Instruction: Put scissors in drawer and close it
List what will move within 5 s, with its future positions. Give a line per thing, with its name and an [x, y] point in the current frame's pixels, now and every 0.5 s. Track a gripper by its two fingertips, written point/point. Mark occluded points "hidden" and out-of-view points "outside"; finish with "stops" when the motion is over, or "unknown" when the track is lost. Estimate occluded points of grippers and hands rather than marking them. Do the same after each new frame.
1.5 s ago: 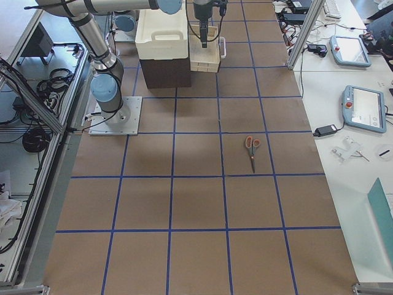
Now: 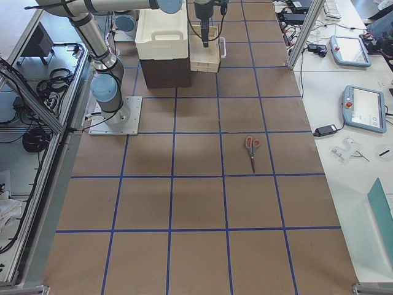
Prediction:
left gripper: [206, 47]/[205, 41] [208, 50]/[207, 43] [210, 53]/[209, 46] [217, 65]/[212, 56] [228, 86]/[216, 76] [239, 108]/[222, 99] [247, 125]/[226, 119] [253, 139]/[231, 136] [258, 147]/[236, 146] [261, 154]/[241, 153] [259, 155]/[243, 155]

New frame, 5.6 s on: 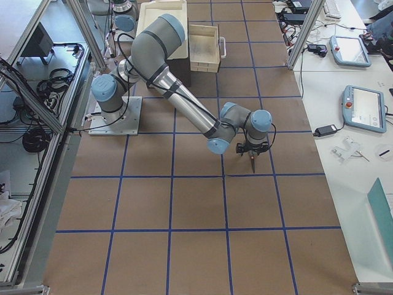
orange-handled scissors: [252, 151] [253, 150] [253, 145] [251, 117] [248, 91] [236, 70] [225, 50] [215, 39] [208, 41] [206, 44] [205, 47]
left gripper: [255, 155]/[249, 155] [255, 153]/[250, 153] [256, 147]/[251, 147] [254, 119]/[249, 119] [250, 92]/[245, 92] [238, 71]/[234, 72] [227, 51]/[223, 51] [218, 41]/[213, 41] [211, 42]/[206, 42] [212, 41]/[203, 41] [215, 40]/[201, 40]

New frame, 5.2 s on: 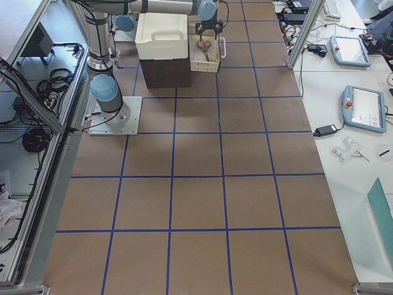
left gripper: [216, 39]/[201, 40] [226, 42]/[213, 38] [232, 50]/[224, 43] [236, 61]/[234, 52] [230, 58]/[228, 50] [224, 56]/[223, 48] stops
right gripper: outside outside outside outside outside [235, 27]/[234, 23] [235, 32]/[234, 28] [235, 40]/[234, 37] [235, 49]/[235, 45] [232, 52]/[232, 49] [230, 53]/[229, 50]

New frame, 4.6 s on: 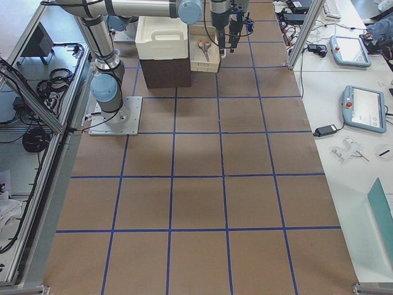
orange-handled scissors: [205, 49] [205, 49] [205, 49] [204, 49] [202, 48] [200, 48] [198, 48] [196, 48] [193, 48] [190, 48] [189, 48]
wooden drawer with white handle: [205, 48] [205, 48] [205, 48] [204, 48] [202, 48] [201, 47] [199, 47] [196, 47] [194, 47] [190, 47] [188, 47]
right gripper: [232, 53]/[231, 49] [229, 53]/[229, 50] [227, 53]/[226, 50] [226, 53]/[225, 50] [224, 51]/[223, 48] [222, 50]/[221, 47] [220, 49]/[219, 46] [218, 49]/[217, 46] [216, 49]/[215, 46] [211, 47]/[211, 44] [207, 46]/[207, 43]

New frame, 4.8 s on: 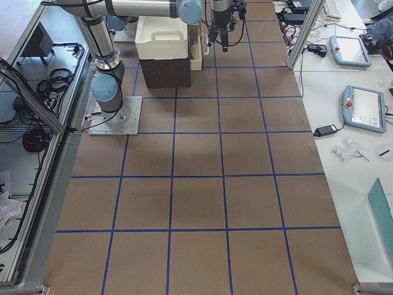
wooden drawer with white handle: [189, 47] [187, 47] [185, 47] [184, 47] [183, 47] [183, 47] [183, 47] [182, 47] [182, 47] stops
right gripper: [209, 47]/[209, 44] [206, 45]/[206, 43] [203, 44]/[203, 42] [200, 43]/[200, 41] [204, 44]/[204, 42] [207, 45]/[207, 43] [211, 47]/[211, 44] [208, 47]/[208, 44] [205, 48]/[205, 45] [203, 48]/[203, 45] [201, 48]/[201, 45]

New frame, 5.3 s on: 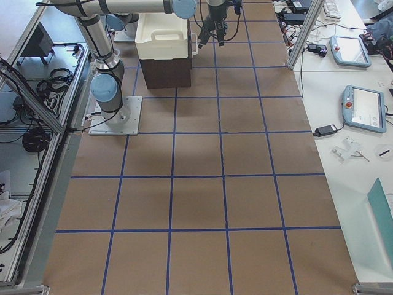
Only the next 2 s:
left gripper: [221, 46]/[220, 39] [217, 48]/[216, 41] [213, 49]/[213, 42] stops

